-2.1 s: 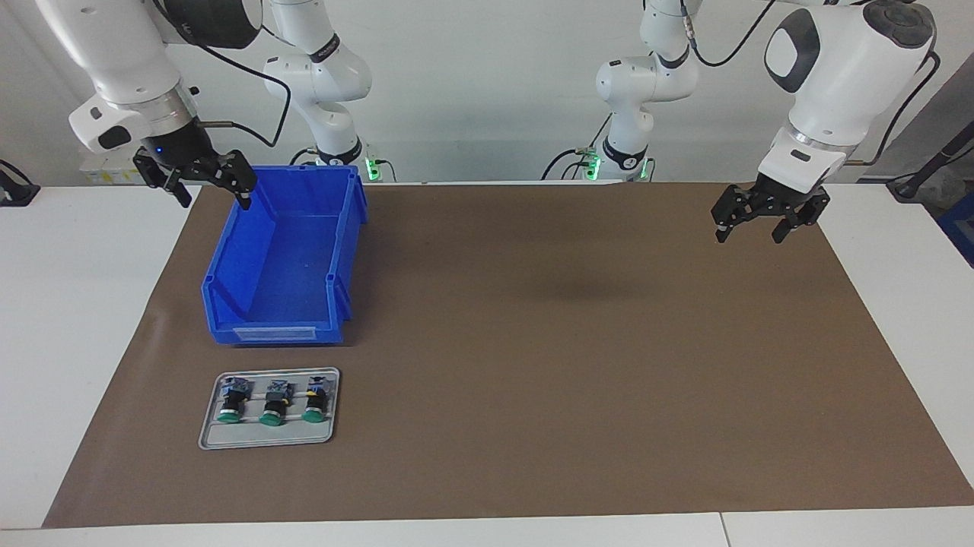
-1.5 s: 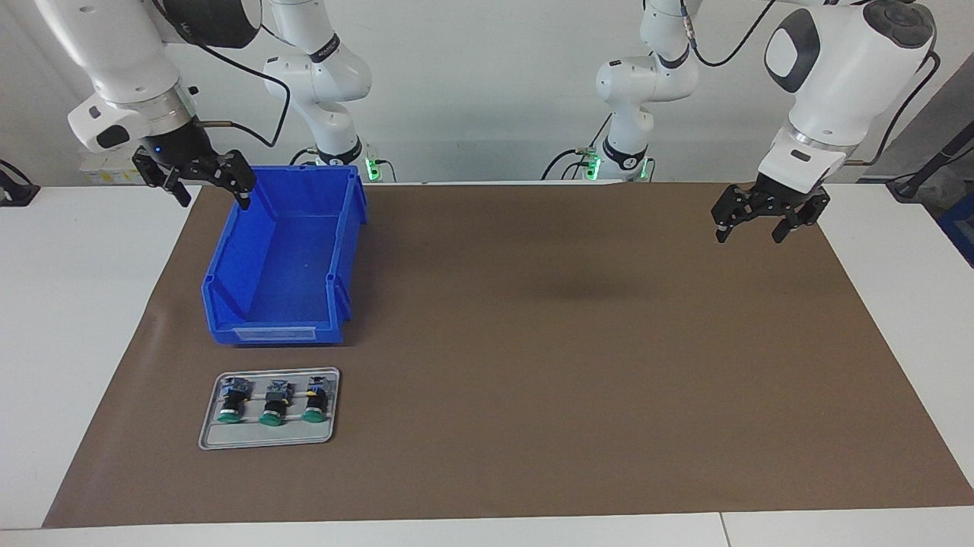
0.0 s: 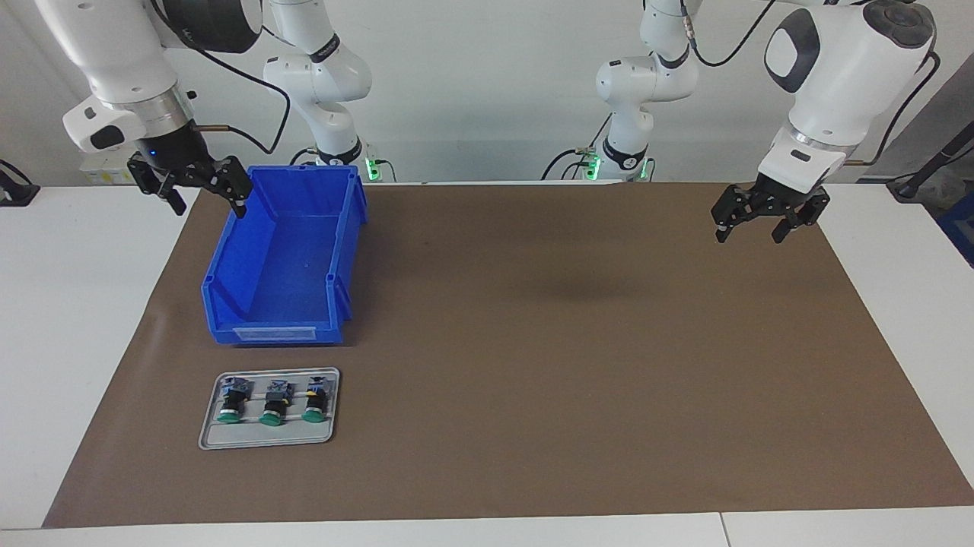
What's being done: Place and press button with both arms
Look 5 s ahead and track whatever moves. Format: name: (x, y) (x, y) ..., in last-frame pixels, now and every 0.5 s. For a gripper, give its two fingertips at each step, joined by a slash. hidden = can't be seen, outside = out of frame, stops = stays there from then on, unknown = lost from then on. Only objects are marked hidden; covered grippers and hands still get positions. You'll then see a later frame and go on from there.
green push button: (275, 403) (275, 403) (275, 403) (275, 403) (274, 403) (272, 404) (284, 392) (320, 361) (426, 324) (527, 296) (558, 296)
robot's right gripper: (184, 211)/(240, 214) (187, 300)/(242, 303) (218, 396)/(267, 398) (238, 407)/(284, 411) (251, 407)/(288, 410) (264, 406)/(293, 407) (255, 404)/(277, 405) (280, 360)/(304, 362) (421, 322)/(440, 331) (524, 291)/(536, 304) (555, 295)/(565, 308)

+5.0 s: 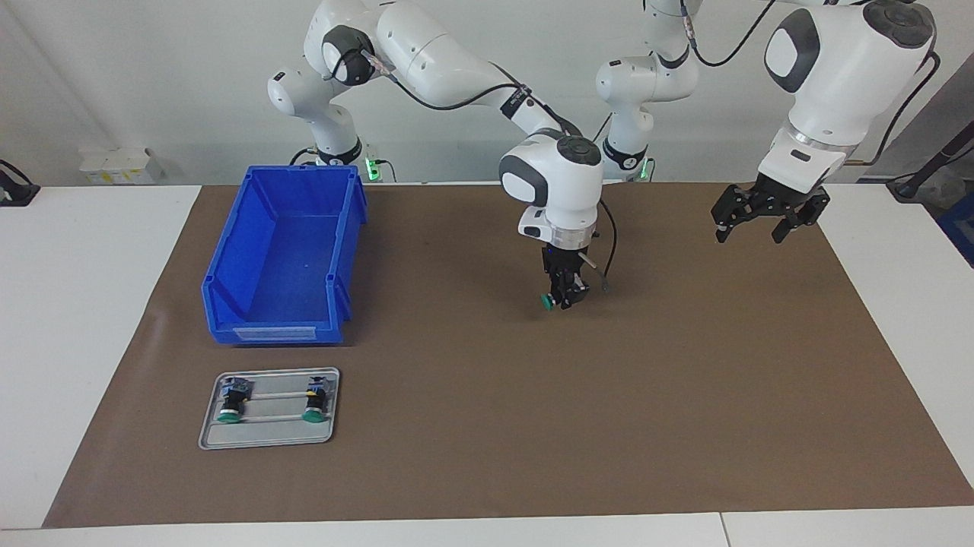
robot's left gripper: (724, 237)/(777, 237) (724, 237)/(777, 237) (724, 237)/(777, 237) (724, 237)/(777, 237) (724, 237)/(777, 237) (724, 237)/(777, 237) (724, 237)/(777, 237) (724, 237)/(777, 237) (724, 237)/(777, 237) (705, 236)/(758, 238) (634, 222)/(686, 236)
robot's right gripper: (556, 295)/(565, 308) (551, 297)/(560, 310) (545, 300)/(554, 314) (529, 281)/(549, 310) (429, 269)/(457, 299) (311, 263)/(351, 288) (234, 241)/(284, 258) (173, 204)/(228, 213) (191, 213)/(248, 218) (194, 206)/(251, 209) (206, 207)/(262, 210)

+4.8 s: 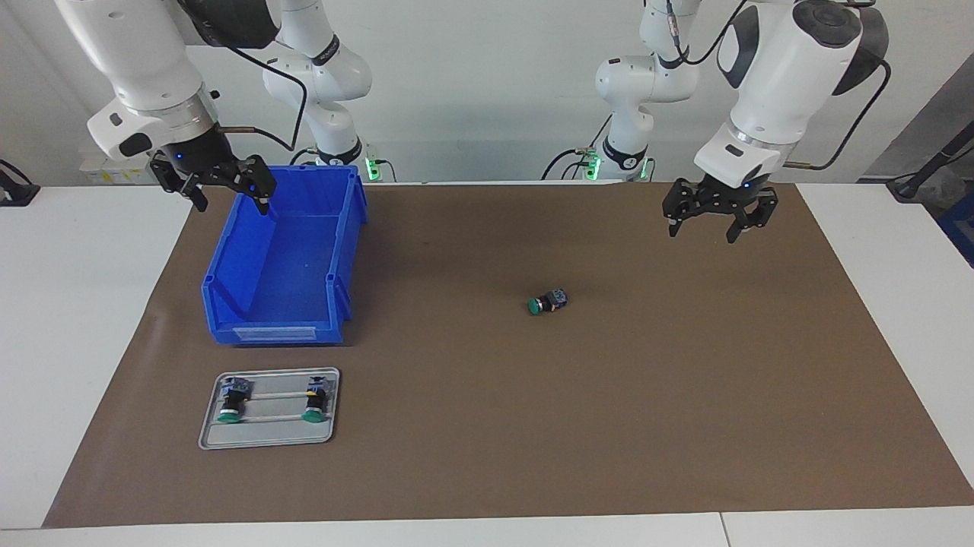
robot's left gripper: (675, 232)/(729, 237) (599, 219)/(646, 242) (577, 233)/(607, 266) (549, 234)/(565, 268) (548, 244)/(558, 277) (533, 267)/(545, 298) (520, 269)/(537, 300) (514, 275)/(536, 305) (522, 282)/(544, 312) stops

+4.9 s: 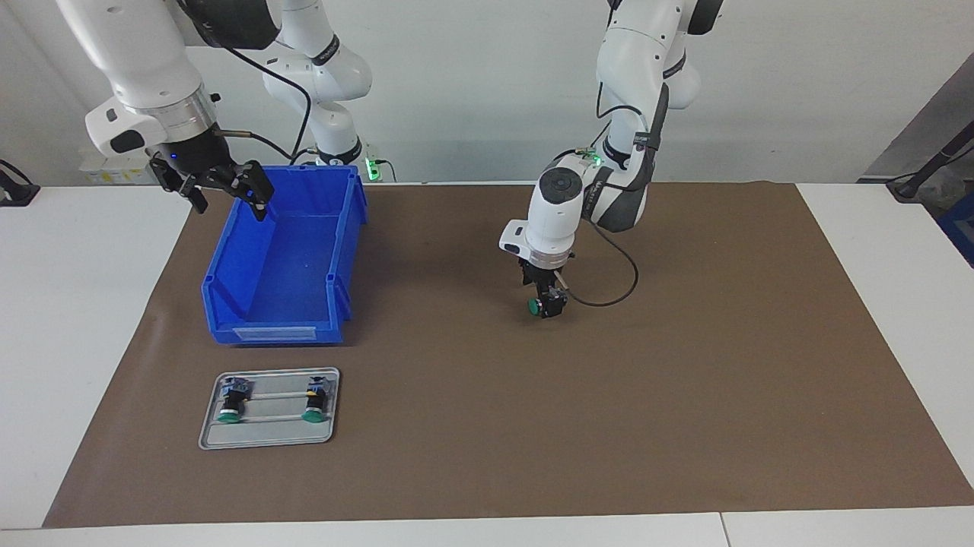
green push button: (548, 302) (548, 302) (548, 301) (546, 301) (560, 311) (585, 319) (625, 315) (635, 305) (579, 297) (556, 282) (543, 270)
robot's left gripper: (527, 285)/(545, 316) (526, 288)/(542, 318) (528, 294)/(540, 316) (531, 301)/(538, 314) (543, 310)/(552, 323) (564, 316)/(576, 331) (612, 313)/(623, 329) (626, 295)/(636, 312) (565, 290)/(574, 307) (546, 274)/(553, 290) (532, 264)/(539, 279)

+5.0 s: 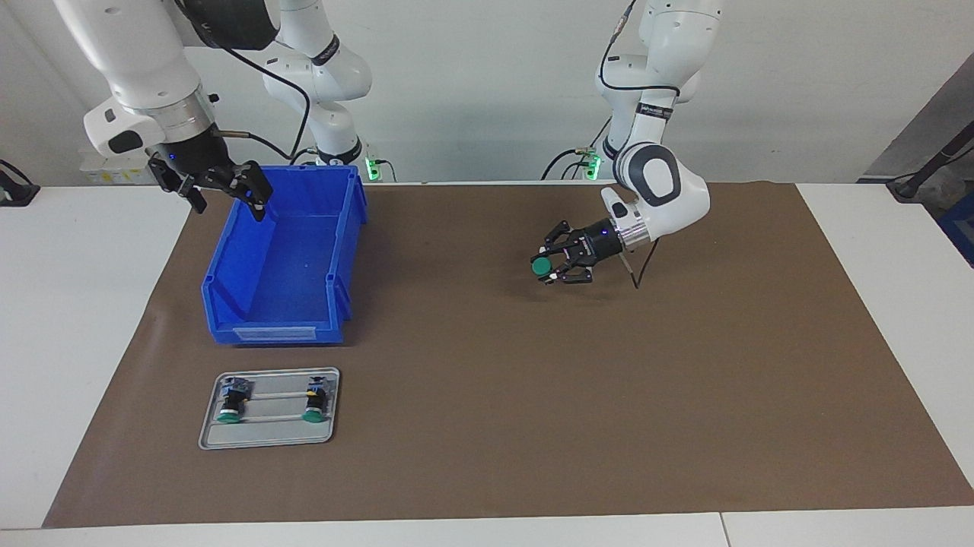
green push button: (543, 270) (533, 266) (529, 264) stops
robot's left gripper: (533, 264)/(539, 280) (522, 257)/(528, 273) (517, 256)/(522, 272) (517, 253)/(521, 268) (517, 249)/(521, 263) (516, 245)/(520, 260) (517, 240)/(523, 263) (519, 234)/(528, 267) (519, 228)/(528, 265) (542, 238)/(555, 285) (577, 242)/(606, 286)

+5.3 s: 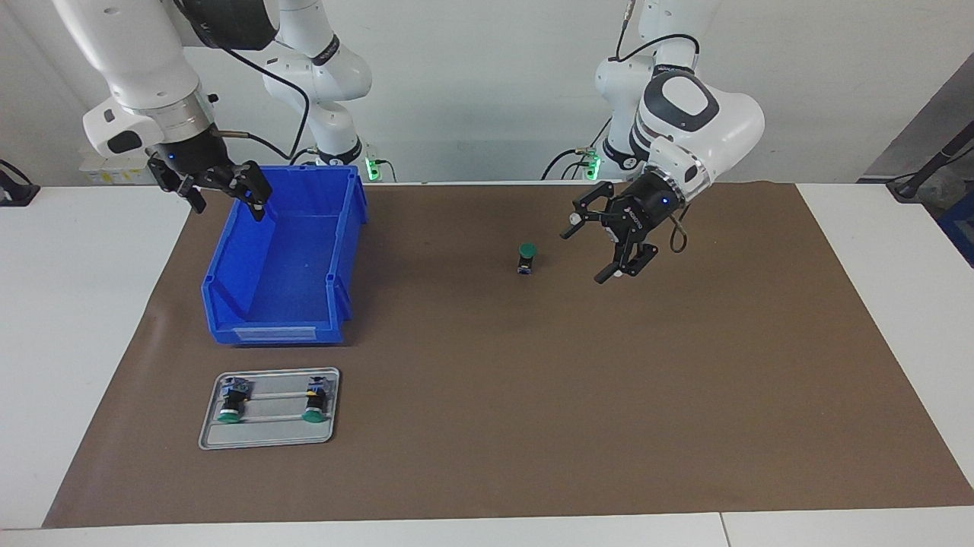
robot's left gripper: (566, 238)/(598, 279) (540, 203)/(576, 236) (563, 199)/(606, 212) (547, 201)/(578, 204) (522, 226)/(523, 226) (527, 240)/(527, 240) (527, 241)/(528, 241) (526, 243)/(526, 243) stops

